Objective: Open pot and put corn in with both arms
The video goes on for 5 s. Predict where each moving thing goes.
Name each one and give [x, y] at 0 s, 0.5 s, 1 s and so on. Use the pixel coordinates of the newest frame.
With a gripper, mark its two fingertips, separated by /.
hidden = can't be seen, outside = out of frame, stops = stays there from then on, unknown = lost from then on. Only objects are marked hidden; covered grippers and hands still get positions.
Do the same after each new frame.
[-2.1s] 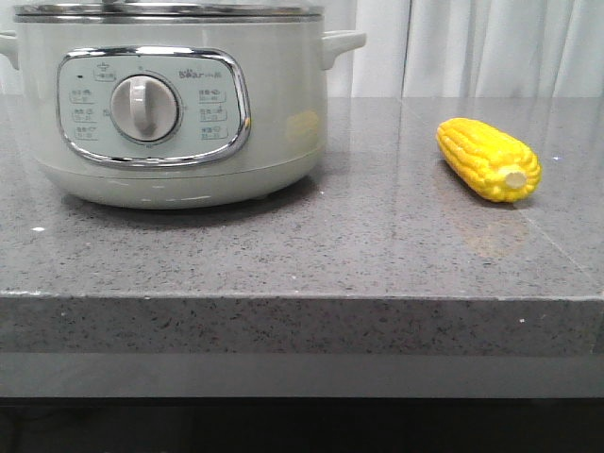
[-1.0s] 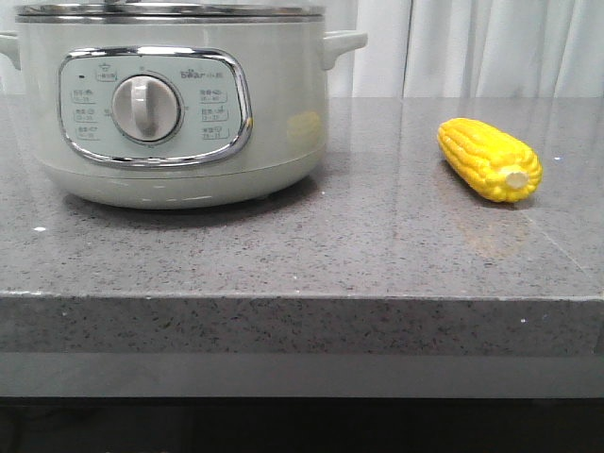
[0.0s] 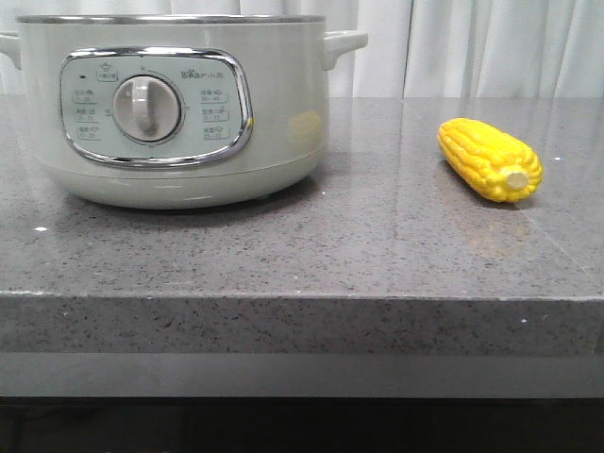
yellow corn cob: [488, 160] [488, 160] [488, 160] [489, 160] [461, 38] [262, 7] hidden hidden hidden hidden hidden
robot's right gripper: outside outside [572, 59]/outside [472, 140]/[527, 150] [462, 43]/[499, 52] outside [205, 33]/[252, 45] outside outside outside outside

